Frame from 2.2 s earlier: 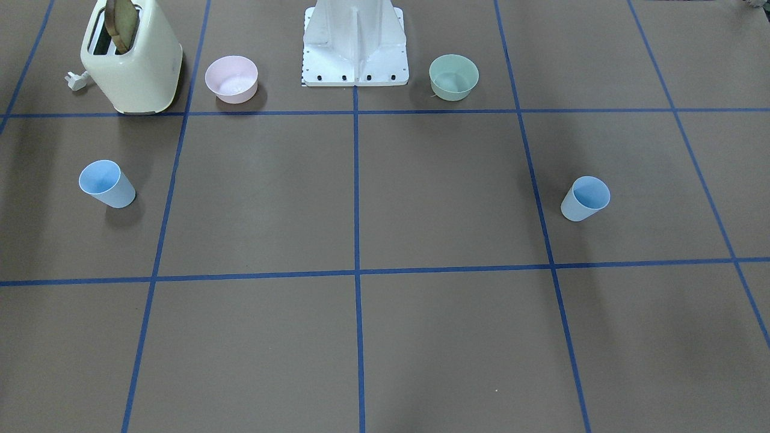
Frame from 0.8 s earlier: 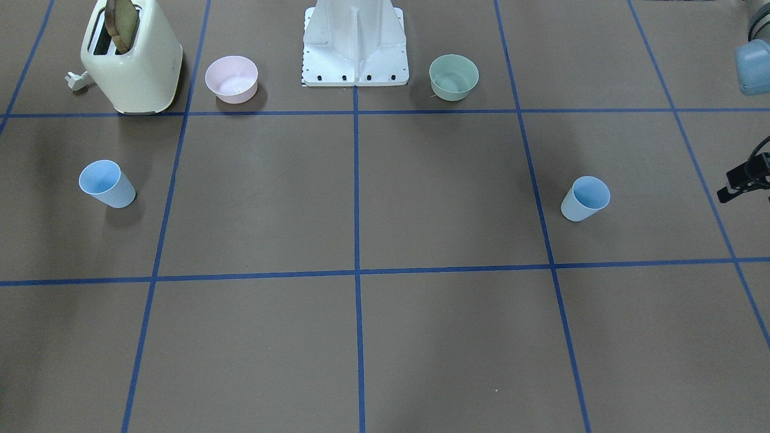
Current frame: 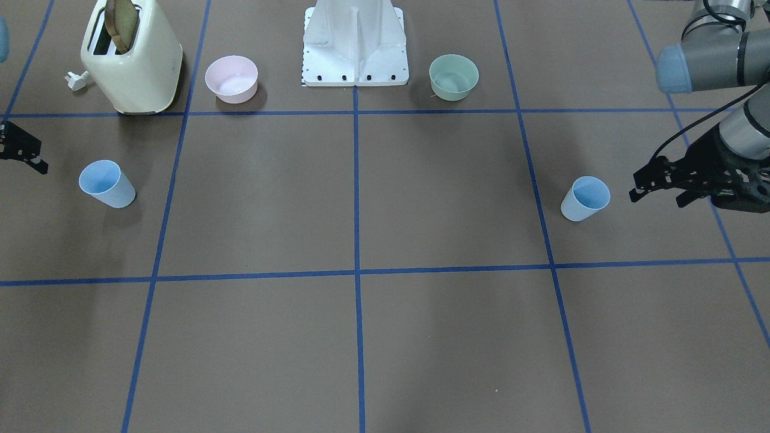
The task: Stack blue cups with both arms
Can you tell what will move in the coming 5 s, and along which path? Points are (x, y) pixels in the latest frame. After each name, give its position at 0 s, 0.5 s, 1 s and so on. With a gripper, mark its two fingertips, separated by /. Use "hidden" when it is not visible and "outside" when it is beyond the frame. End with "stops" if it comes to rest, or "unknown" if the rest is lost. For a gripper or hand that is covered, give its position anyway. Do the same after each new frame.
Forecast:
light blue cup: (585, 198) (585, 198) (585, 198) (585, 198) (585, 198) (585, 198) (585, 198) (581, 200) (573, 202) (565, 205) (520, 207)
robot's left gripper: (675, 203)/(632, 198) (654, 197)/(613, 191) (643, 197)/(602, 191) (635, 198)/(597, 192) (633, 199)/(596, 194) (627, 199)/(594, 195) (612, 200)/(593, 198) (603, 199)/(598, 198) (598, 197)/(597, 197) (586, 202)/(585, 202) (547, 207)/(545, 207)
robot's right gripper: (45, 172)/outside (64, 167)/(17, 180) (84, 165)/(40, 179) (94, 170)/(52, 184) (99, 176)/(61, 189) (101, 182)/(64, 195) (103, 184)/(72, 194) (98, 187)/(83, 192) (91, 189)/(89, 190) (86, 191)/(84, 192) (81, 192)/(79, 193)

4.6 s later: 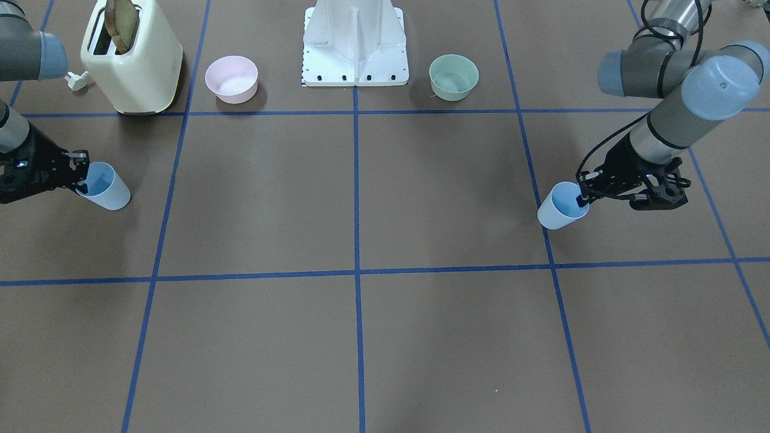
light blue cup: (103, 186) (98, 188) (106, 193) (114, 199) (140, 194) (171, 185) (198, 177) (219, 173) (255, 168) (290, 166) (323, 171)
light blue cup: (563, 206) (506, 207) (449, 199) (393, 190) (371, 189) (362, 191) (355, 192) stops
robot's left gripper: (580, 203)/(578, 203) (529, 206)/(527, 206) (452, 189)/(451, 189) (404, 180)/(402, 180) (385, 185)/(384, 186) (380, 187)/(378, 187) (374, 187)/(373, 187) (373, 188)/(371, 188) (403, 185)/(373, 186) (453, 195)/(412, 194) (509, 212)/(465, 208)
robot's right gripper: (86, 192)/(84, 192) (80, 192)/(78, 193) (77, 198)/(74, 199) (89, 206)/(87, 206) (116, 202)/(113, 203) (158, 191)/(156, 191) (176, 182)/(174, 183) (195, 179)/(192, 179) (226, 173)/(224, 173) (271, 172)/(269, 172) (309, 180)/(307, 181)

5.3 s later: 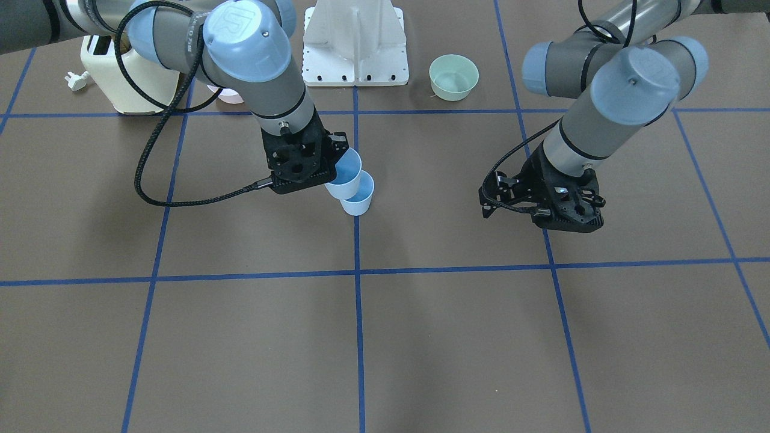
light blue cup: (343, 173) (348, 173) (353, 172) (353, 172) (353, 175) (355, 182) stops
robot's left gripper: (530, 218)/(486, 213) (543, 219)/(498, 214) (547, 220)/(503, 215) (547, 219)/(503, 215) (547, 219)/(503, 215) (547, 219)/(503, 215) (548, 220)/(503, 215) (554, 220)/(508, 216) (622, 228)/(573, 219) (732, 227)/(676, 213) outside
robot's right gripper: (323, 180)/(321, 180) (329, 179)/(327, 180) (335, 177)/(333, 178) (336, 176)/(334, 176) (336, 183)/(334, 183) (337, 185)/(335, 186) (343, 184)/(328, 188) (344, 175)/(299, 188) (223, 209)/(169, 218) (24, 230)/outside outside

